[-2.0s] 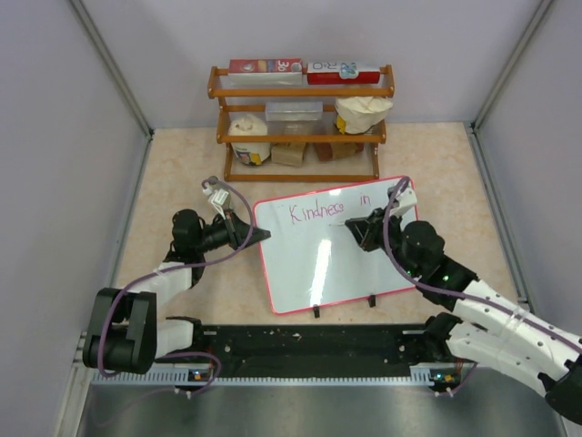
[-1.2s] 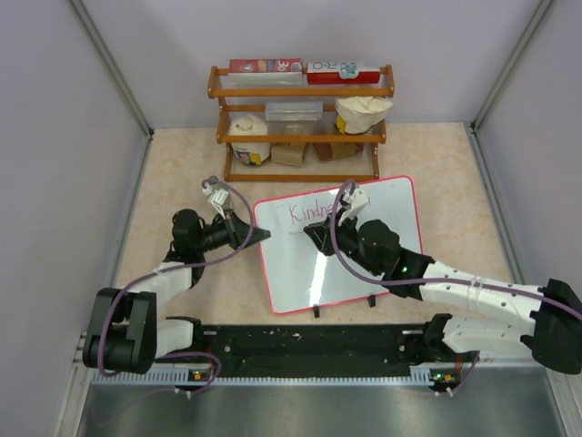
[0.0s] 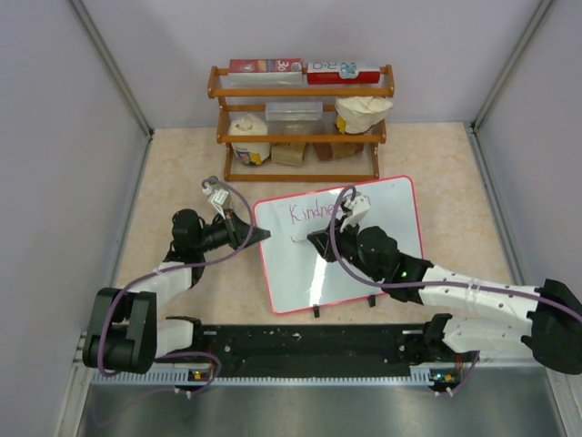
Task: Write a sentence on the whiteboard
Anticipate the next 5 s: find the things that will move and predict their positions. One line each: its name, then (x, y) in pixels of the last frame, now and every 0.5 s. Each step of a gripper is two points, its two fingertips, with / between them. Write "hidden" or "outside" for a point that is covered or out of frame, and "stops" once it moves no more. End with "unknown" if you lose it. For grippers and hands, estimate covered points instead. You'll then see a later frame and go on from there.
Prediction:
robot's right gripper: (309, 235)/(311, 234) (312, 236)/(314, 235) (313, 231)/(315, 230) (312, 230)/(314, 230) (311, 234)/(314, 233) (311, 240)/(313, 239) (308, 245)/(311, 244) (317, 231)/(319, 231) stops

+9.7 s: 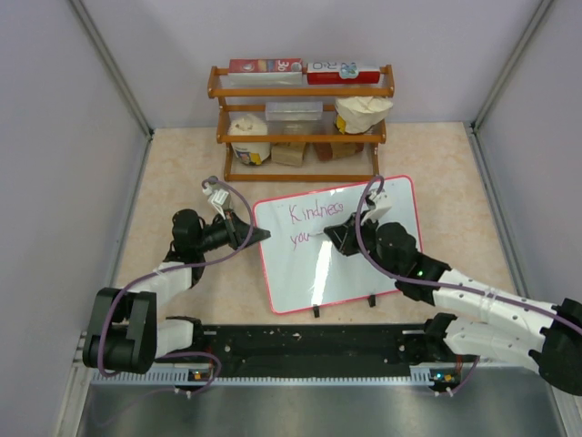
white marker pen: (322, 232) (323, 236) (326, 236) (326, 231) (326, 230) (326, 231) (328, 231) (329, 229) (330, 228) stops

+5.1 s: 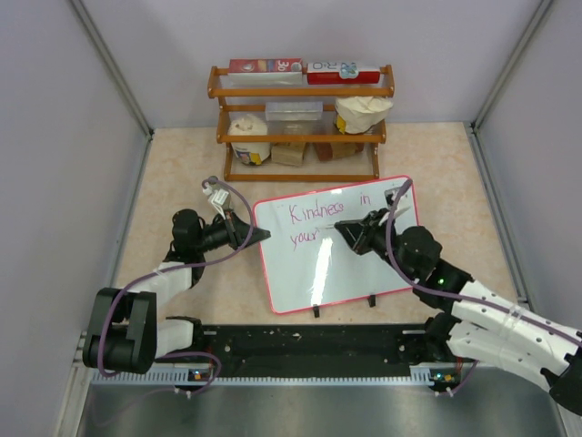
white marker pen: (333, 226) (338, 227) (344, 228) (347, 229) (350, 232) (351, 233) (351, 230) stops
robot's right gripper: (337, 223)/(339, 222) (353, 217)/(355, 216) (351, 221)/(353, 221) (352, 226)/(354, 225) (354, 229)/(357, 229) (355, 230)/(357, 229) (357, 226)/(359, 226) (356, 223)/(359, 223) (359, 227)/(361, 227) stops

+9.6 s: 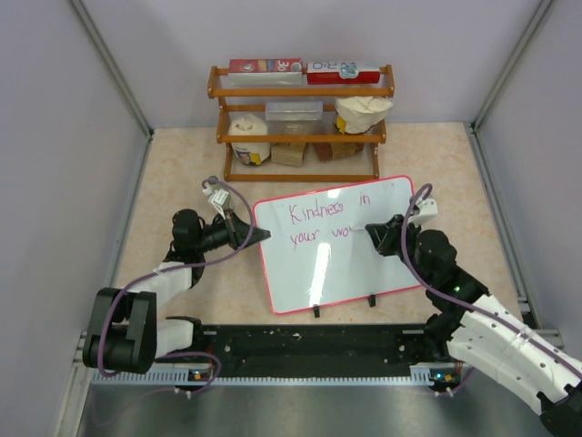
white marker pen: (365, 228) (365, 227) (365, 226) (365, 226) (367, 227) (373, 226) (372, 227) (369, 228) (371, 229) (373, 230) (375, 220)
robot's right gripper: (368, 225)/(371, 225) (367, 230)/(370, 230) (367, 226)/(370, 226) (369, 223)/(372, 223) (371, 224)/(374, 224) (380, 222)/(382, 222) (377, 222)/(379, 222) (373, 224)/(376, 224) (375, 229)/(378, 229) (377, 227)/(379, 227) (379, 218)/(382, 218)

